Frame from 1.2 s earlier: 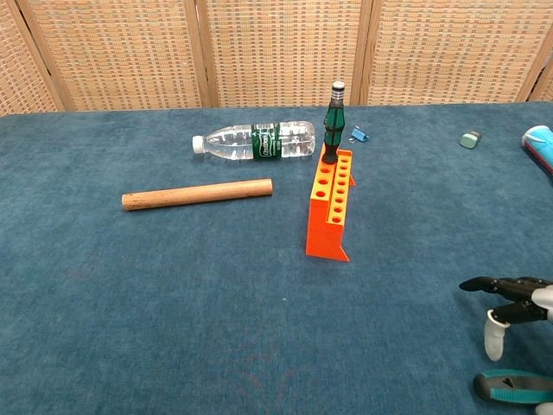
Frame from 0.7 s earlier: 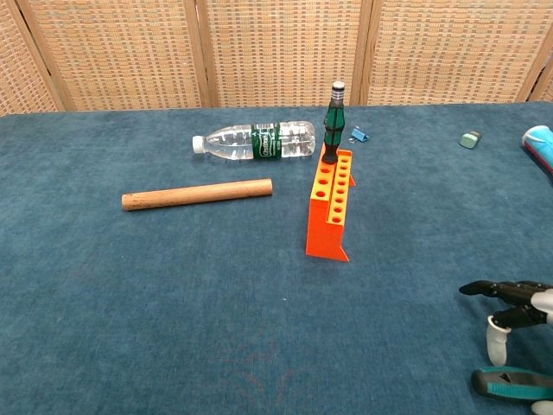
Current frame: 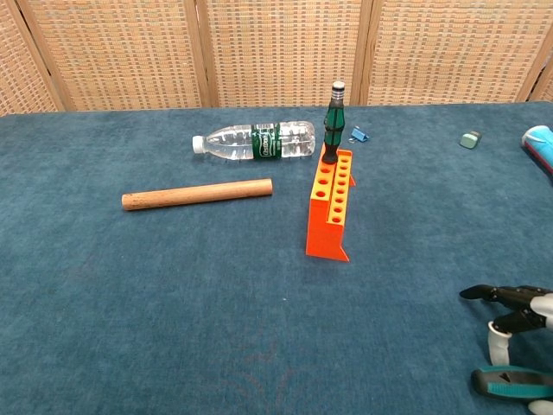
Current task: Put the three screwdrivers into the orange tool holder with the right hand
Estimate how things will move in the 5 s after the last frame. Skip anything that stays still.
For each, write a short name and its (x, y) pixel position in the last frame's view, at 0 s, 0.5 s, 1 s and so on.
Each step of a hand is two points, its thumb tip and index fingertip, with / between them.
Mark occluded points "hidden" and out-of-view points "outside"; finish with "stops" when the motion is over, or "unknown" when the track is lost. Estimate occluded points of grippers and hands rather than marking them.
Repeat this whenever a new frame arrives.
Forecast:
teal and black screwdriver: (520, 384) (520, 364) (519, 322) (513, 272) (494, 214) (460, 138) (426, 90) (391, 61) (364, 57) (361, 68) (370, 76)
right robot hand: (531, 406)/(501, 367) (528, 386)/(498, 346) (526, 345)/(497, 302) (515, 293)/(490, 247) (497, 224)/(475, 192) (463, 143)/(444, 115) (426, 94)/(412, 69) (391, 65)/(377, 41) (362, 61)/(349, 39) (361, 71)/(348, 51) (370, 79)/(358, 58)

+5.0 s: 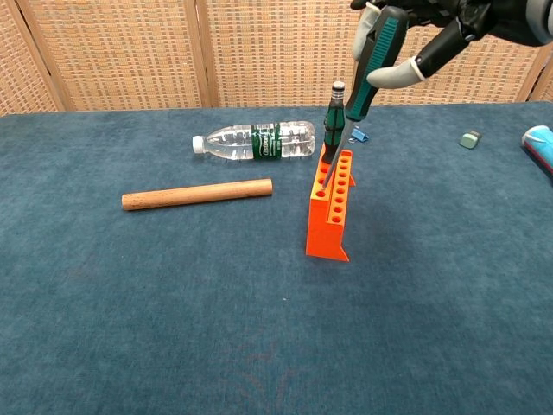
teal and black screwdriver: (370, 76) (372, 90) (362, 105) (344, 126) (336, 145) (330, 156) (327, 162) (327, 163) (322, 166) stops
right robot hand: (370, 79)/(358, 58) (373, 91)/(361, 72) (363, 106)/(351, 88) (344, 127)/(332, 110) (335, 147)/(323, 129) (328, 159)/(314, 141) (325, 164)/(312, 146) (325, 165)/(311, 147) (324, 166)/(306, 136) (323, 147)/(303, 110) (334, 101)/(313, 59)

